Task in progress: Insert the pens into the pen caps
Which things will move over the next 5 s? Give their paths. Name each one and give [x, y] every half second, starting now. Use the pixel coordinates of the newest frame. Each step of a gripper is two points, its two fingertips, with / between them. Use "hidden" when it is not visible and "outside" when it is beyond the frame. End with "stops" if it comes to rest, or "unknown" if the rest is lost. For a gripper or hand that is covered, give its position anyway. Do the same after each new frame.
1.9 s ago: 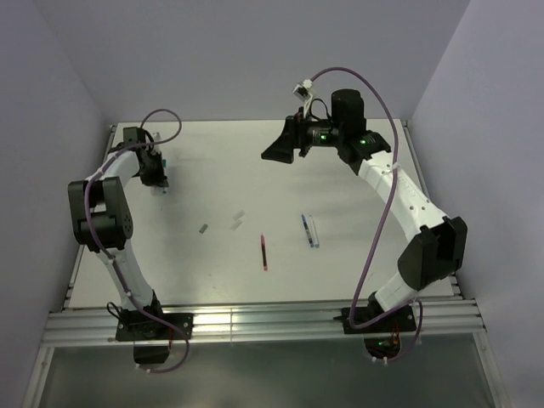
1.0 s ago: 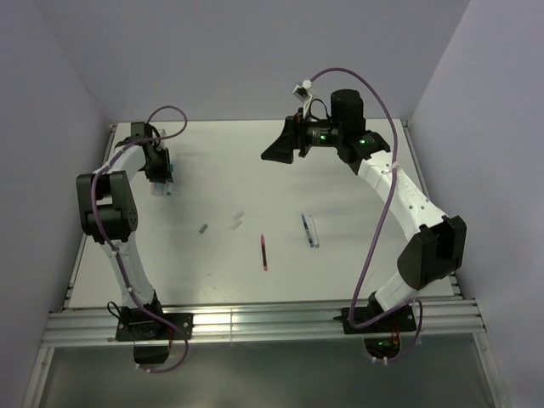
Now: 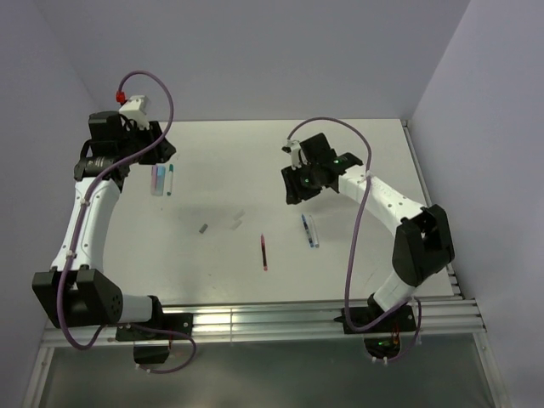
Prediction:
white pen with grey end: [314, 231] [314, 231] [314, 231] [318, 231] [310, 204] [293, 156] [274, 163] [254, 172] [243, 177] [242, 175] [240, 172]
robot's left gripper: [162, 149]/[174, 149] [167, 155]/[178, 154] [167, 153]/[179, 153] [167, 153]/[179, 153] [171, 152]/[183, 152] [192, 142]/[201, 143] [222, 150]/[221, 153] [238, 159]/[235, 163] [241, 162]/[239, 164] [241, 161]/[240, 161] [237, 155]/[237, 155]
robot's right gripper: [288, 202]/[297, 198] [308, 213]/[317, 209] [313, 226]/[320, 223] [313, 229]/[320, 227] [317, 227]/[317, 227] [290, 151]/[290, 151] [251, 162]/[251, 162] [243, 171]/[243, 171] [238, 176]/[239, 176] [236, 180]/[240, 173] [234, 182]/[235, 180]

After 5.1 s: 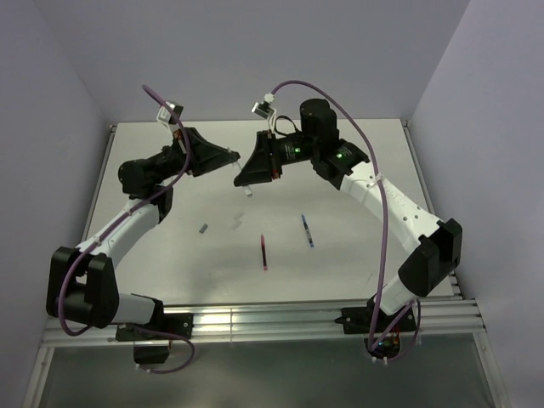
white pen with grey end: [240, 172] [240, 173] [262, 166] [286, 163] [291, 170] [292, 174] [291, 176] [291, 178] [288, 179] [281, 185] [279, 172]
grey pen cap: [203, 229] [203, 229] [203, 229] [203, 229] [203, 229] [203, 229] [203, 229] [203, 229] [204, 226] [232, 183] [223, 156]
robot's left gripper: [237, 154]/[236, 154] [234, 150]/[228, 152] [172, 106]/[189, 118] [172, 163]/[194, 172] [199, 215]/[213, 218] [200, 220]/[211, 223] [201, 221]/[212, 224] [200, 224]/[207, 226] [201, 228]/[202, 229] [233, 179]/[233, 179] [223, 159]/[223, 159]
robot's right gripper: [234, 183]/[234, 182] [233, 183]/[234, 182] [262, 166]/[263, 166] [284, 171]/[286, 170] [288, 179]/[290, 178] [288, 183]/[290, 182] [288, 184]/[290, 183] [288, 186]/[290, 185] [287, 188]/[289, 187] [278, 196]/[279, 195] [278, 185]/[279, 183]

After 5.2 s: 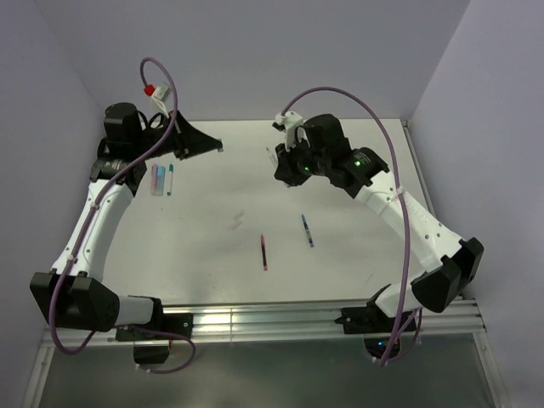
white pen with grey end: [278, 167] [258, 162] [253, 167] [251, 172] [253, 174] [257, 171] [256, 172] [256, 173] [257, 172] [257, 172] [253, 166]
grey pen cap: [220, 146] [230, 125] [241, 135] [246, 140] [245, 140] [243, 140] [245, 143] [246, 146] [246, 148] [246, 150] [242, 144]
robot's left gripper: [220, 143]/[220, 143] [229, 119]/[229, 119] [241, 134]/[241, 134] [244, 138]/[244, 138] [247, 136]/[247, 136] [242, 137]/[242, 137] [245, 138]/[245, 137] [245, 143]/[245, 143] [246, 145]/[246, 145] [248, 149]/[248, 149] [244, 145]/[244, 145]
robot's right gripper: [277, 175]/[279, 173] [254, 172]/[256, 171] [249, 177]/[252, 176] [250, 181]/[252, 180] [249, 183]/[251, 182] [254, 180]/[256, 179] [253, 182]/[255, 181] [253, 182]/[255, 181] [254, 181]/[256, 180] [254, 181]/[255, 180] [249, 177]/[251, 177]

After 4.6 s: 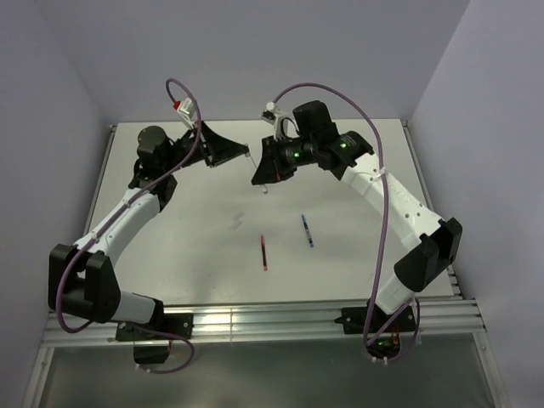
white pen with grey end: [257, 172] [252, 163] [252, 163] [257, 167] [262, 166] [263, 169] [263, 173] [263, 147] [260, 114] [266, 127] [256, 160]
grey pen cap: [246, 150] [241, 141] [241, 139] [247, 145] [251, 145] [253, 148] [254, 151] [256, 124] [257, 90] [262, 106] [249, 138]
robot's left gripper: [247, 148]/[247, 148] [242, 141]/[242, 141] [241, 138]/[241, 138] [248, 145]/[248, 145] [253, 144]/[253, 144] [256, 146]/[256, 147] [255, 150]/[255, 150] [258, 154]/[258, 154] [268, 222]/[266, 224] [231, 168]/[231, 177] [217, 126]/[217, 139]
robot's right gripper: [253, 181]/[255, 180] [246, 174]/[248, 173] [245, 172]/[246, 172] [252, 175]/[254, 175] [257, 173]/[259, 173] [257, 177]/[259, 177] [255, 181]/[256, 180] [262, 180]/[263, 179] [251, 124]/[251, 122] [258, 136]/[259, 133] [251, 173]/[251, 171]

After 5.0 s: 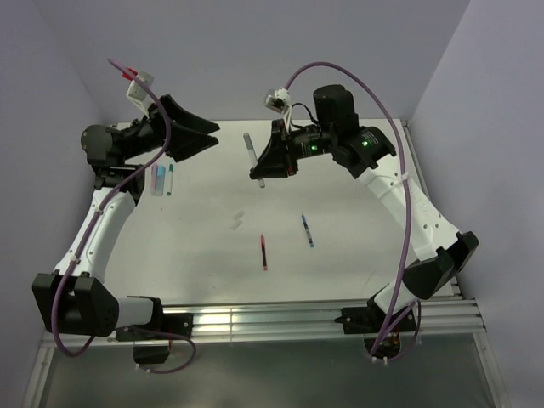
white pen with grey end: [255, 162] [247, 172] [245, 174] [244, 176] [245, 178] [248, 172] [251, 164] stops
grey pen cap: [248, 141] [239, 151] [237, 153] [235, 156] [236, 158] [239, 152] [243, 145] stops
robot's left gripper: [217, 126]/[217, 138] [233, 137]/[229, 147] [241, 143]/[237, 151] [242, 145]/[239, 150] [243, 148]/[242, 149] [246, 137]/[246, 138] [249, 137]/[249, 137] [253, 141]/[253, 141] [251, 139]/[252, 140] [253, 137]/[253, 137] [253, 135]/[253, 136]
robot's right gripper: [249, 175]/[250, 173] [242, 186]/[243, 184] [240, 188]/[240, 186] [239, 189]/[240, 186] [240, 191]/[240, 189] [241, 180]/[242, 178] [247, 174]/[249, 172] [252, 178]/[254, 176] [250, 177]/[252, 175] stops

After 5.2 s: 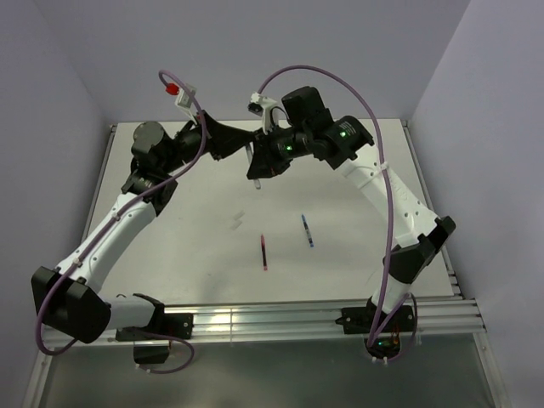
white pen with grey end: [253, 164] [250, 161] [247, 157] [244, 155] [242, 156] [243, 158] [244, 158] [246, 157] [247, 156] [248, 157] [244, 162]
grey pen cap: [247, 143] [245, 139] [242, 135] [238, 134] [235, 134] [235, 137] [236, 138] [237, 137] [239, 136] [239, 138] [234, 144]
robot's left gripper: [255, 136]/[255, 136] [254, 142]/[258, 144] [253, 142]/[255, 143] [252, 143]/[252, 143] [248, 139]/[249, 140] [243, 133]/[245, 135] [231, 125]/[233, 127] [228, 126]/[231, 128] [231, 128]/[237, 128] [234, 129]/[239, 130] [239, 134]/[241, 136]
robot's right gripper: [247, 175]/[250, 174] [243, 168]/[245, 166] [241, 166]/[243, 164] [238, 163]/[242, 160] [237, 160]/[239, 158] [238, 166]/[239, 163] [242, 166]/[243, 164] [246, 159]/[248, 157] [244, 162]/[246, 160] [245, 161]/[248, 158] [239, 172]/[241, 170]

